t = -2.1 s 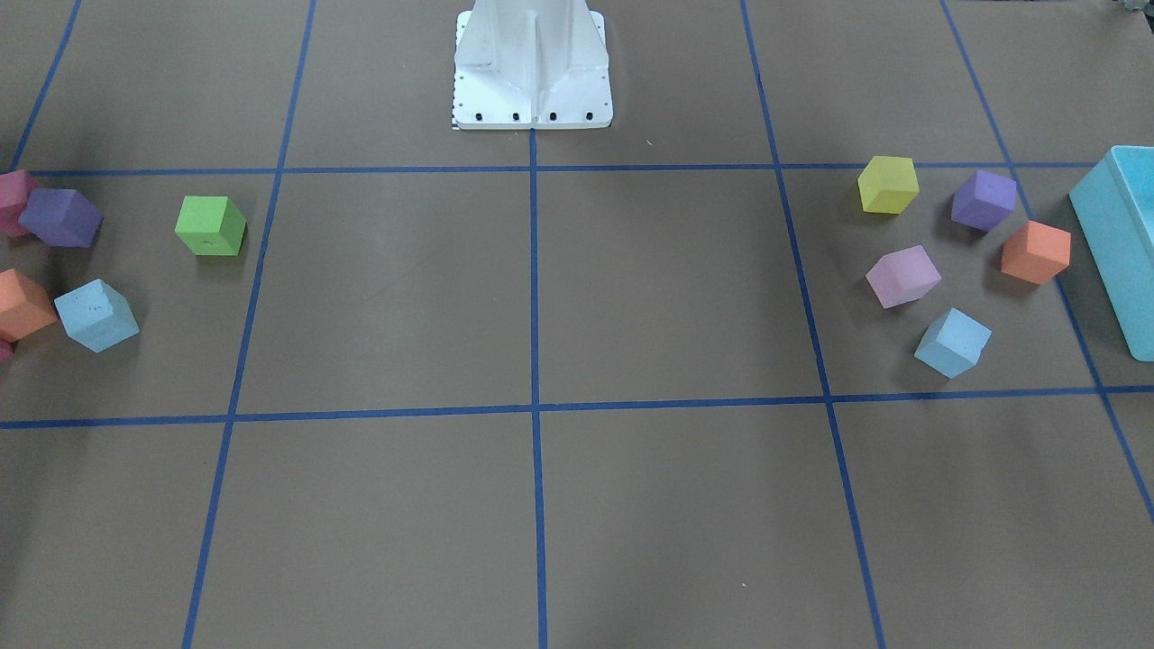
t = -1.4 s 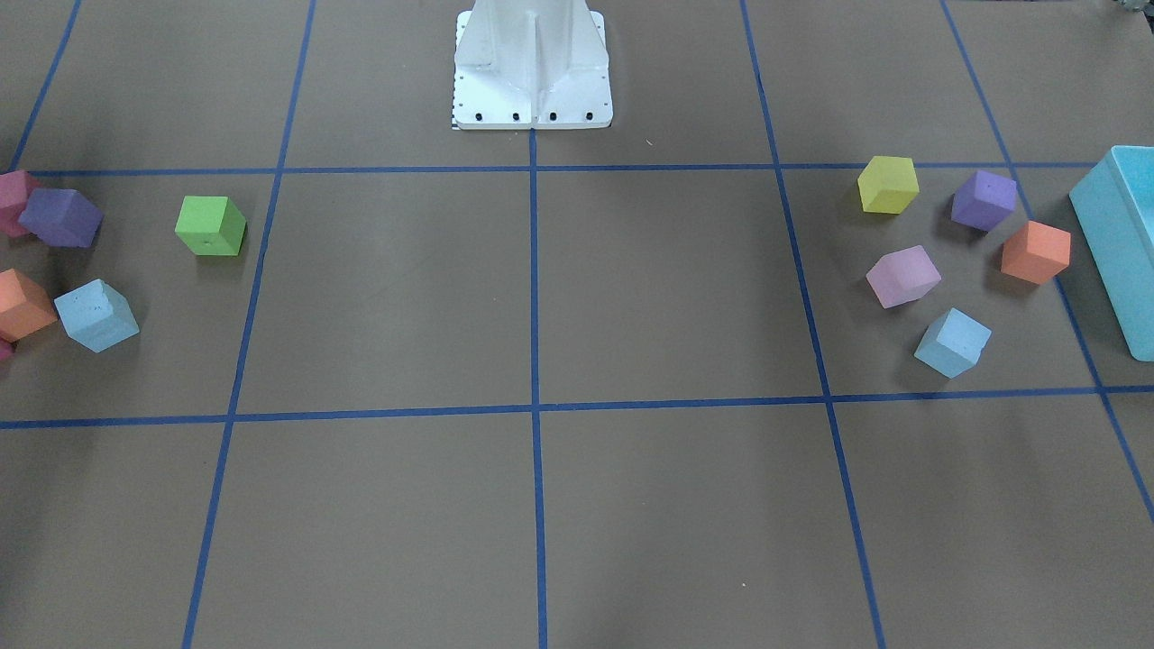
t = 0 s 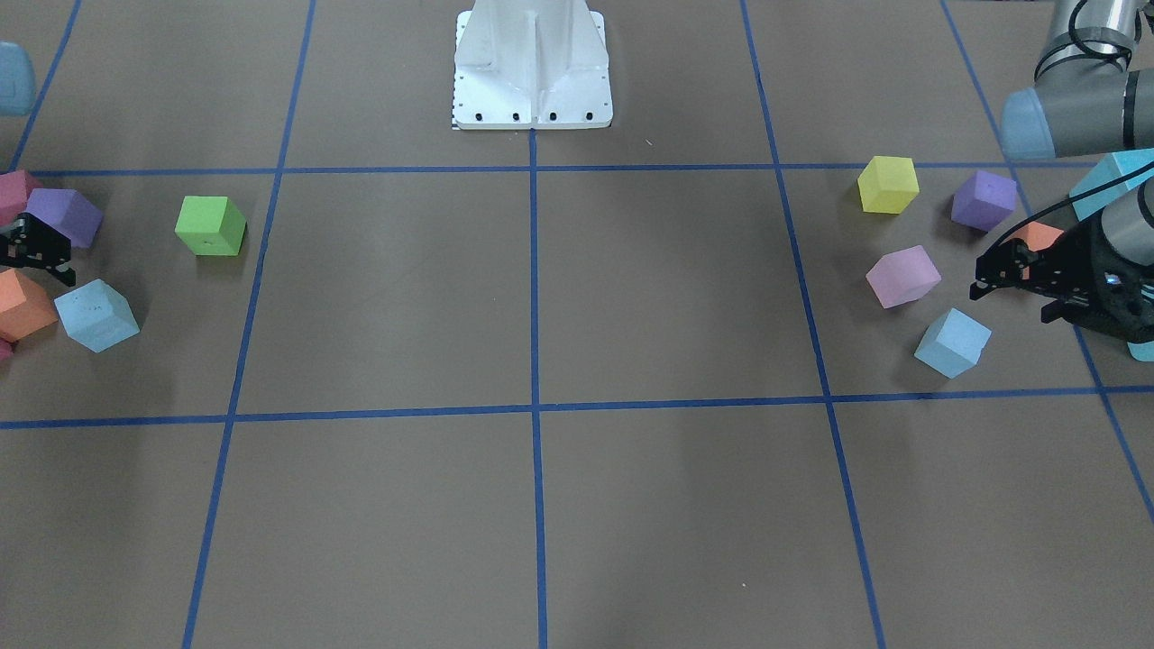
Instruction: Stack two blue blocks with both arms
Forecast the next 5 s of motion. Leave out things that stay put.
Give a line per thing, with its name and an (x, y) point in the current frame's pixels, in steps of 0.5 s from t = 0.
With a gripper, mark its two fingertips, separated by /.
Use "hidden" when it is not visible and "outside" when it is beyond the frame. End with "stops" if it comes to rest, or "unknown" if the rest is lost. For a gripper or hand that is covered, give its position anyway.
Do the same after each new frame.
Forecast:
robot's left gripper: (1040, 317)/(974, 295) (1024, 330)/(958, 307) (1017, 341)/(951, 318) (1013, 364)/(950, 341) (1011, 362)/(948, 339) (1011, 354)/(949, 331) (997, 351)/(935, 329) stops
robot's right gripper: (70, 281)/outside (106, 284)/(30, 308) (110, 289)/(37, 318) (113, 291)/(40, 320) (115, 290)/(42, 320) (115, 289)/(43, 321) (108, 294)/(38, 325) (109, 295)/(39, 325) (121, 292)/(53, 322) (127, 293)/(65, 321) (132, 301)/(85, 323)

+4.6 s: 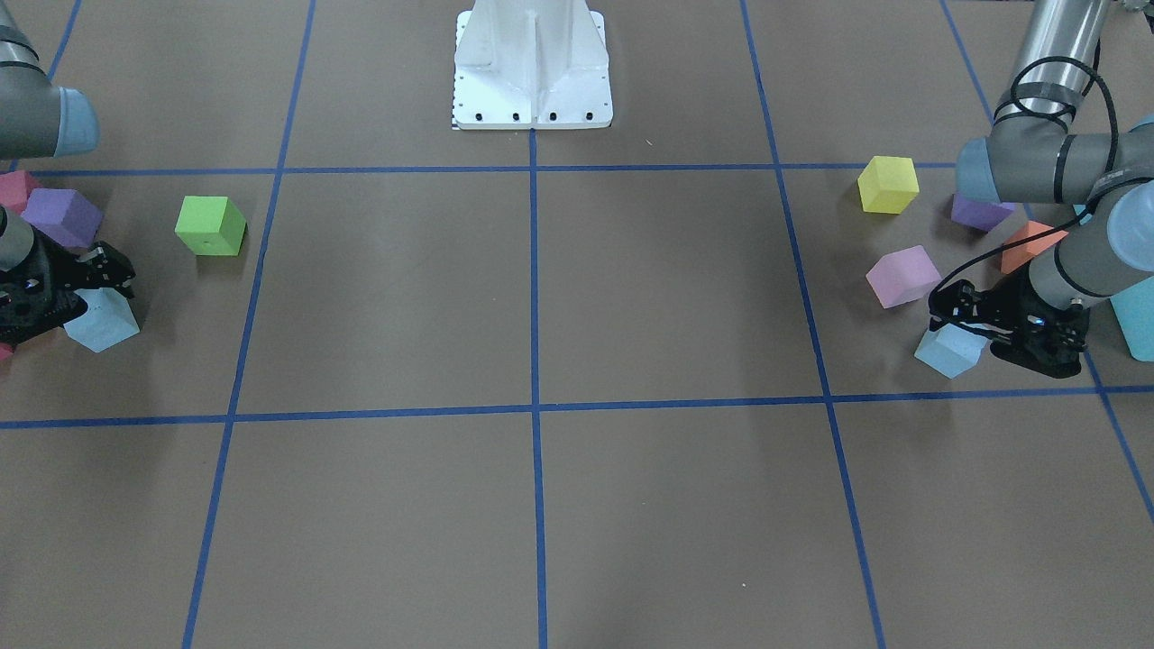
light blue block: (96, 315) (115, 323) (135, 330) (187, 331) (271, 326) (354, 320) (434, 318) (479, 323) (507, 331) (534, 340) (536, 341)
light blue block: (952, 343) (952, 343) (952, 343) (949, 342) (942, 342) (936, 341) (921, 339) (877, 335) (819, 328) (761, 322) (708, 321)
robot's left gripper: (995, 349)/(934, 327) (994, 349)/(933, 327) (996, 348)/(935, 325) (995, 345)/(934, 322) (979, 346)/(923, 323) (960, 351)/(911, 331) (943, 353)/(907, 339) (905, 340)/(869, 334) (831, 330)/(795, 333) (773, 318)/(738, 323) (742, 310)/(707, 315)
robot's right gripper: (128, 293)/(66, 321) (133, 302)/(86, 324) (146, 311)/(108, 331) (191, 324)/(150, 342) (294, 317)/(253, 330) (370, 310)/(330, 319) (457, 308)/(418, 313) (509, 321)/(470, 325) (535, 328)/(498, 332) (552, 336)/(515, 341) (559, 333)/(503, 340)

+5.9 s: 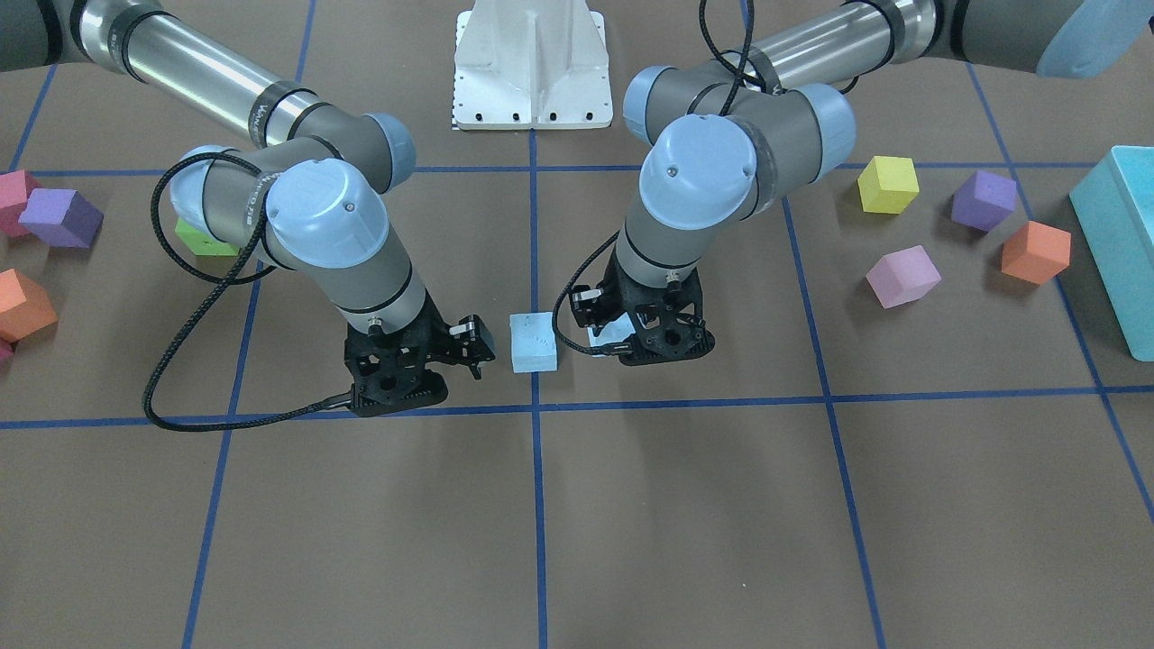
light blue block: (611, 321) (581, 323) (550, 325) (536, 326) stops
robot's left gripper: (635, 325)/(598, 328) (591, 321)/(553, 322) (566, 322)/(527, 322) (558, 327)/(518, 327) (565, 326)/(510, 326) (576, 325)/(505, 323) (663, 340)/(588, 330) (973, 342)/(886, 314) outside outside outside
robot's right gripper: (475, 374)/(405, 387) (435, 390)/(363, 404) (420, 393)/(348, 409) (418, 394)/(346, 410) (417, 394)/(345, 410) (402, 397)/(328, 414) (268, 411)/(181, 427) (25, 359)/outside outside outside outside

